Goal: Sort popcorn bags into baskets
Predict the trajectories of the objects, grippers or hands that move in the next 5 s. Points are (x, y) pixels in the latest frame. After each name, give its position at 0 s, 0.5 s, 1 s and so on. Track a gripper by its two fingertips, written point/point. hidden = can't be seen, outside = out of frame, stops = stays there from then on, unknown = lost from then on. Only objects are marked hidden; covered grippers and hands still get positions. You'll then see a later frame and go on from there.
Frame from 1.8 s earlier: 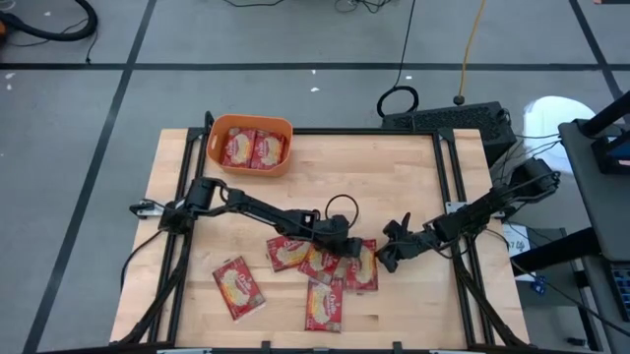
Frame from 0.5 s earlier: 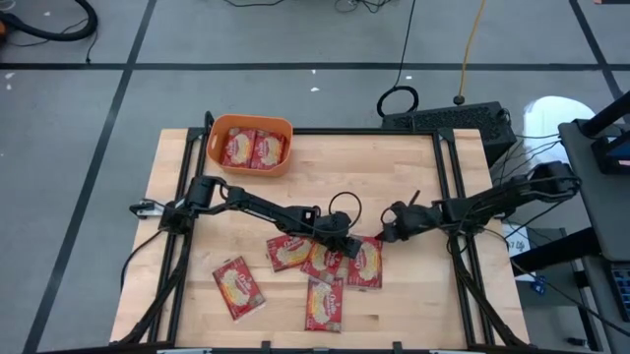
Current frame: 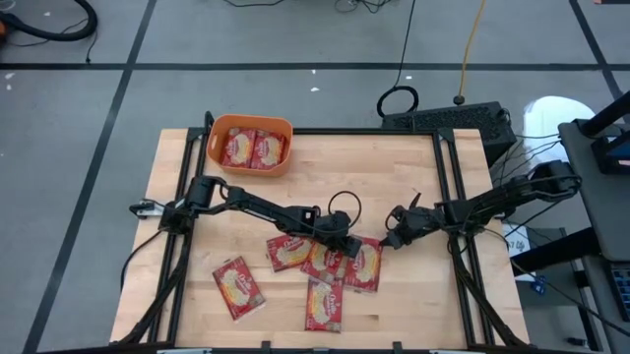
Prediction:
red popcorn bag: (363, 265) (365, 263) (355, 251) (355, 248) (356, 248) (356, 247) (347, 226) (337, 205) (315, 175) (284, 140) (266, 123)
robot's left gripper: (352, 246)/(358, 249) (350, 249)/(355, 251) (328, 220)/(335, 226) (333, 218)/(342, 231) (337, 225)/(343, 238) (348, 229)/(351, 238) (352, 230)/(352, 231) (339, 208)/(339, 208) (295, 144)/(295, 145) (264, 109)/(264, 110) (260, 114)/(261, 115)
robot's right gripper: (381, 245)/(382, 245) (372, 237)/(372, 237) (370, 229)/(370, 229) (371, 228)/(371, 228) (371, 228)/(371, 228) (371, 227)/(371, 227) (371, 220)/(371, 220) (380, 200)/(379, 197) (385, 181)/(384, 179) (379, 175)/(379, 173) (370, 181)/(371, 179)

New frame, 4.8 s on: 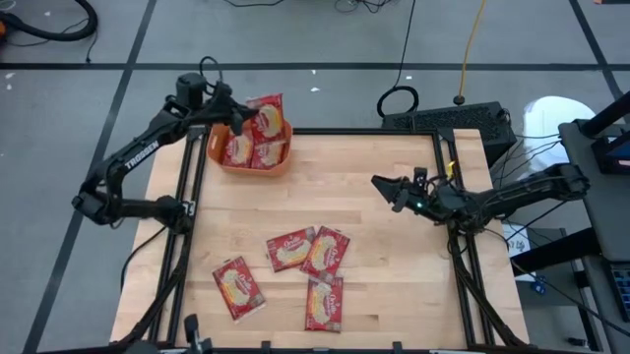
red popcorn bag: (266, 119) (267, 129) (268, 140) (267, 143) (267, 146) stops
robot's left gripper: (258, 110)/(258, 112) (262, 124)/(263, 125) (262, 129)/(264, 130) (260, 133)/(262, 134) (253, 130)/(261, 136) (254, 121)/(265, 128) (272, 144)/(279, 150) (277, 190)/(281, 199) (255, 221)/(259, 230) (259, 232)/(266, 245) (264, 238)/(274, 246)
robot's right gripper: (372, 179)/(373, 177) (369, 182)/(370, 180) (369, 183)/(370, 181) (369, 183)/(370, 181) (369, 183)/(370, 181) (368, 184)/(370, 181) (368, 184)/(370, 182) (368, 186)/(369, 184) (367, 192)/(369, 190) (365, 202)/(366, 199) (361, 218)/(363, 214)

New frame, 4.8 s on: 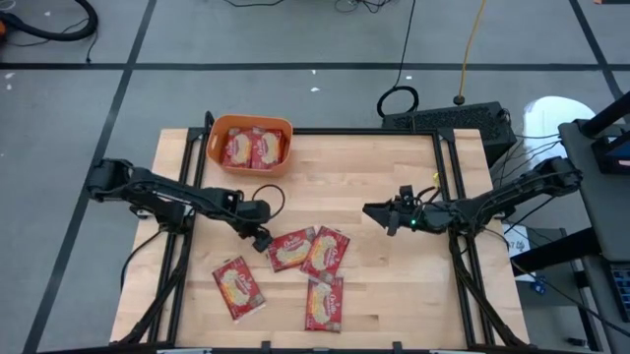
red popcorn bag: (290, 250) (293, 246) (296, 241) (299, 237) (297, 195) (294, 152) (272, 134) (248, 125) (241, 133) (234, 140) (235, 141)
red popcorn bag: (325, 255) (330, 253) (335, 251) (340, 249) stops
robot's left gripper: (258, 235)/(268, 245) (269, 243)/(277, 248) (275, 242)/(275, 242) (278, 235)/(278, 235) (288, 203)/(288, 203) (274, 158)/(274, 158) (244, 136)/(244, 136) (230, 133)/(230, 133) (225, 136)/(225, 136) (227, 143)/(227, 143) (226, 141)/(226, 141)
robot's right gripper: (363, 209)/(365, 206) (366, 243)/(365, 238) (370, 244)/(369, 240) (367, 228)/(366, 224) (368, 192)/(368, 189) (371, 184)/(371, 181) (371, 189)/(371, 186) (365, 194)/(366, 192) stops

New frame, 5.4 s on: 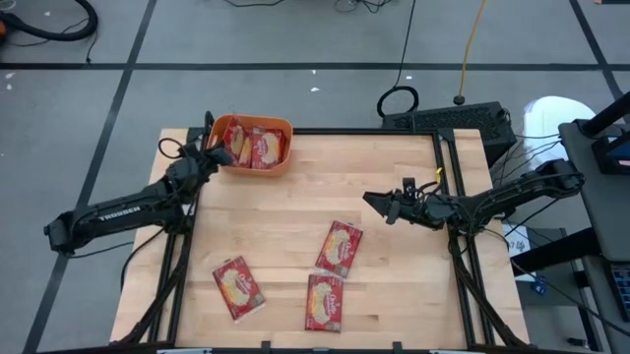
robot's left gripper: (224, 140)/(224, 140) (227, 145)/(227, 145) (230, 149)/(233, 148) (226, 142)/(231, 141) (225, 139)/(235, 141) (238, 162)/(241, 163) (233, 157)/(233, 157) (244, 146)/(245, 147) (256, 165)/(256, 166) (260, 183)/(261, 184) (262, 194)/(262, 195)
robot's right gripper: (363, 196)/(365, 194) (363, 196)/(365, 194) (363, 196)/(365, 194) (363, 196)/(365, 194) (363, 197)/(365, 195) (363, 196)/(365, 194) (364, 196)/(365, 195) (361, 204)/(362, 203) (360, 220)/(364, 218) (354, 238)/(361, 234) (352, 230)/(361, 227)

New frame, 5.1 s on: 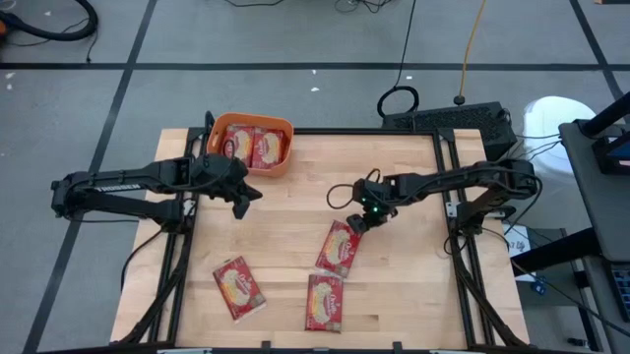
red popcorn bag: (340, 249) (340, 249) (339, 249) (335, 247) (332, 247) (331, 247) (331, 247) (331, 247) (325, 249) (319, 247) (317, 243)
robot's left gripper: (262, 195)/(262, 196) (262, 195)/(262, 196) (262, 190)/(263, 191) (265, 186)/(265, 187) (269, 184)/(270, 185) (300, 196)/(302, 203) (306, 206)/(307, 217) (304, 212)/(305, 219) (296, 224)/(296, 229) (297, 224)/(298, 229) (298, 209)/(299, 218)
robot's right gripper: (354, 232)/(364, 228) (354, 240)/(362, 238) (352, 237)/(359, 236) (353, 231)/(355, 231) (341, 225)/(341, 225) (338, 224)/(338, 224) (342, 230)/(342, 230) (343, 218)/(351, 219) (330, 231)/(338, 232) (326, 228)/(326, 228) (321, 222)/(321, 222)

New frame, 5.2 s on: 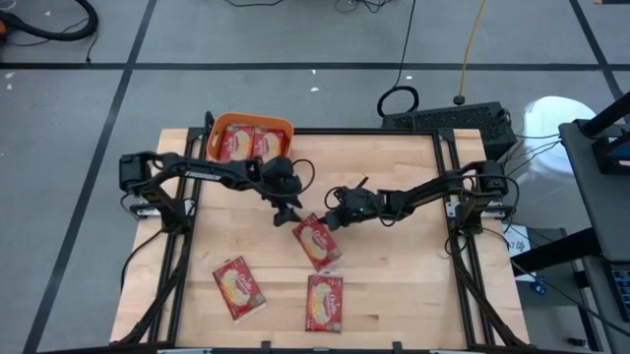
red popcorn bag: (317, 242) (317, 242) (318, 243) (317, 243) (313, 241) (311, 238) (311, 236) (311, 235) (308, 234) (318, 219) (327, 208)
robot's left gripper: (302, 208)/(302, 221) (304, 214)/(303, 225) (308, 231)/(308, 234) (309, 228)/(309, 228) (299, 224)/(300, 227) (294, 220)/(297, 225) (294, 219)/(296, 224) (295, 219)/(298, 224) (295, 202)/(297, 209) (291, 182)/(294, 191) (307, 170)/(309, 182)
robot's right gripper: (319, 220)/(319, 220) (316, 219)/(316, 219) (316, 219)/(316, 219) (326, 222)/(326, 222) (340, 248)/(347, 247) (331, 249)/(339, 250) (324, 241)/(332, 244) (326, 240)/(327, 240) (322, 239)/(322, 239) (337, 225)/(337, 225) (351, 210)/(351, 210)

